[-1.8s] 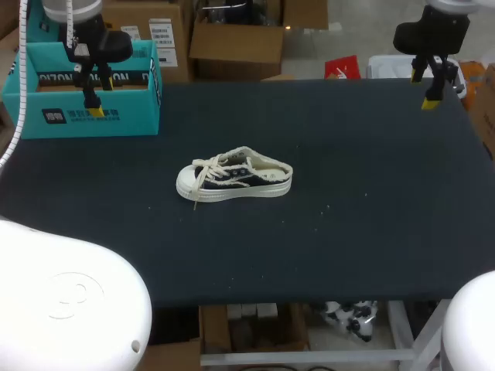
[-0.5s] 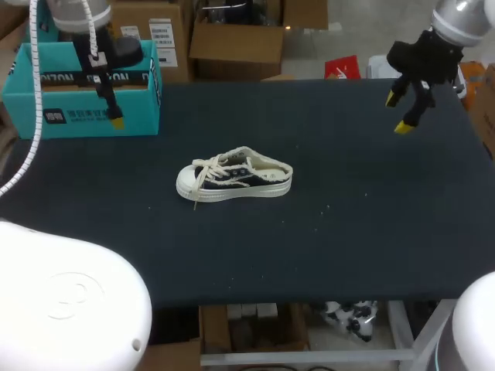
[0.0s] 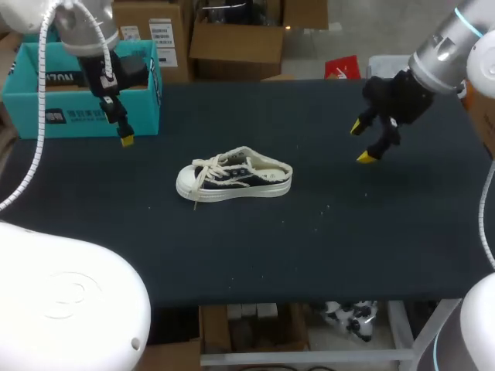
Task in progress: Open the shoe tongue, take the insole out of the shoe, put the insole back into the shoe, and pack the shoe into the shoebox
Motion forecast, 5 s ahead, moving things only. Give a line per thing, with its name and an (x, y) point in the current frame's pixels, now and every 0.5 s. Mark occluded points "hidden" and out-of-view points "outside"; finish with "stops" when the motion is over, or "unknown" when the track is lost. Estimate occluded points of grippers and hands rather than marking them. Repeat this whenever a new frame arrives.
robot's left gripper: (120, 127) (132, 123) (160, 137) (179, 144) (197, 149) (203, 149) (207, 150) (209, 153) (220, 153) (234, 156) (245, 159)
robot's right gripper: (361, 142) (358, 144) (328, 159) (307, 172) (295, 175) (286, 179) (279, 181) stops

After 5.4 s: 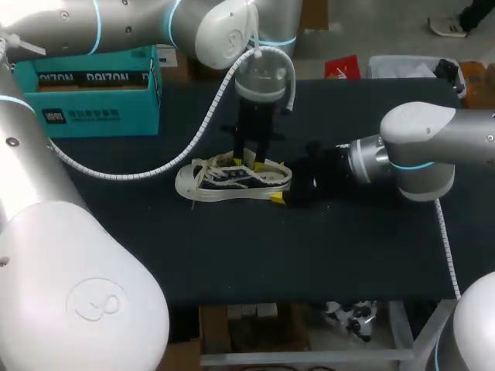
robot's left gripper: (247, 163) (237, 156) (203, 155) (201, 152) (212, 152) (195, 151) (182, 160) (201, 135) (220, 130) (225, 131) (237, 153)

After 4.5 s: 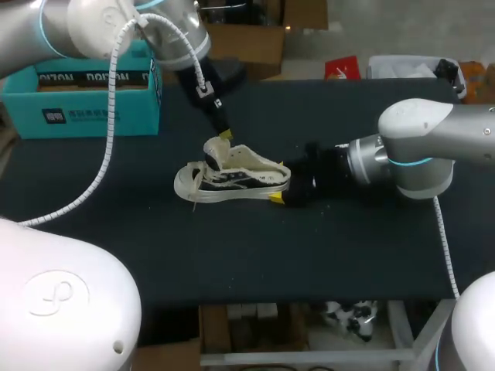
blue and white insole: (233, 181) (233, 181) (233, 181) (233, 181) (233, 181) (233, 181) (233, 180) (234, 179) (235, 178) (237, 173) (240, 165)
robot's left gripper: (225, 131) (237, 153) (238, 168) (237, 179) (238, 185) (239, 184) (238, 181) (239, 177) (242, 174) (241, 164) (242, 153)

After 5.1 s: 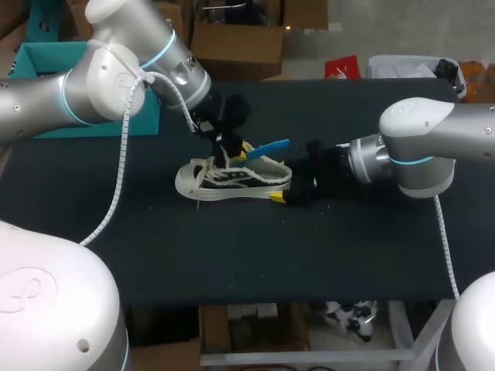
blue and white insole: (241, 163) (251, 172) (252, 173) (253, 174) (253, 172) (253, 170) (254, 166) (269, 154) (282, 142) (270, 116) (232, 108)
robot's left gripper: (243, 151) (249, 148) (262, 158) (270, 169) (274, 171) (273, 163) (273, 157) (283, 142) (295, 131) (275, 100) (232, 83)
robot's right gripper: (278, 182) (278, 182) (278, 182) (277, 182) (277, 182) (278, 182) (278, 182) (280, 180) (298, 173) (297, 143) (274, 128)

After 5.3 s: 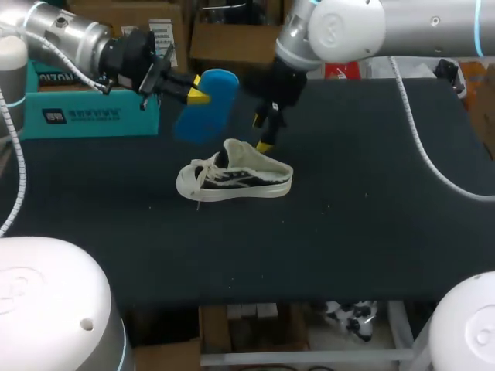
black and white canvas shoe: (234, 175) (234, 175) (234, 175) (233, 175) (234, 177) (239, 188) (249, 188) (261, 184) (267, 184) stops
blue and white insole: (207, 107) (162, 133) (144, 142) (142, 141) (163, 116) (183, 100) (188, 96) (190, 94) (195, 95) (203, 98) (216, 115)
robot's left gripper: (202, 91) (156, 119) (139, 128) (137, 126) (157, 100) (179, 83) (181, 78) (185, 78) (188, 81) (198, 83) (201, 95)
robot's right gripper: (260, 134) (250, 146) (249, 149) (245, 150) (247, 153) (252, 172) (267, 169) (278, 167) (285, 170) (297, 172) (309, 169)

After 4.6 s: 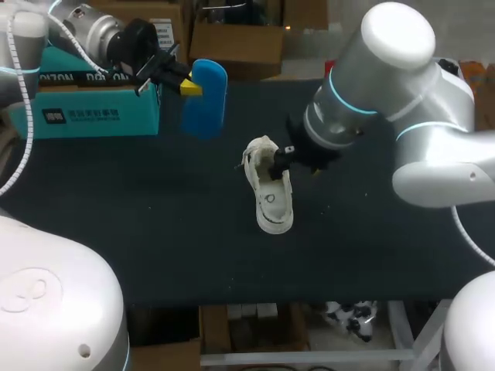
blue and white insole: (204, 99) (219, 120) (240, 138) (253, 153) (255, 152) (253, 149) (250, 149) (250, 149) (252, 153) (254, 159) (263, 166)
robot's left gripper: (198, 83) (206, 101) (230, 124) (241, 142) (248, 139) (238, 128) (236, 128) (236, 128) (236, 128) (237, 131) (250, 158)
robot's right gripper: (297, 173) (315, 168) (335, 163) (331, 169) (335, 172) (335, 172) (330, 179) (331, 180) (326, 185) (324, 183) (315, 185)

